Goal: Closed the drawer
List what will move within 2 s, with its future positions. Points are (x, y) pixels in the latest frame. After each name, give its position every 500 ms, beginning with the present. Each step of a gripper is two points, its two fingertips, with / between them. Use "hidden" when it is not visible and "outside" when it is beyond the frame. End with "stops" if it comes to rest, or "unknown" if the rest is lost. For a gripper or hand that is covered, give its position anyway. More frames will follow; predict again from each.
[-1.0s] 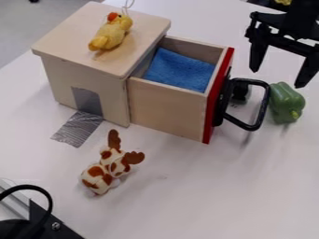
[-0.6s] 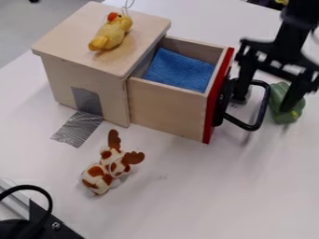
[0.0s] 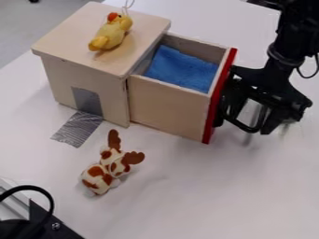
wooden drawer with red front and black handle: (184, 88) (164, 89) (142, 81) (122, 74) (110, 72)
black robot gripper: (230, 120)/(265, 133) (219, 146)/(231, 154) (198, 129)/(210, 135) (178, 117)/(191, 120) (161, 118)/(177, 122)

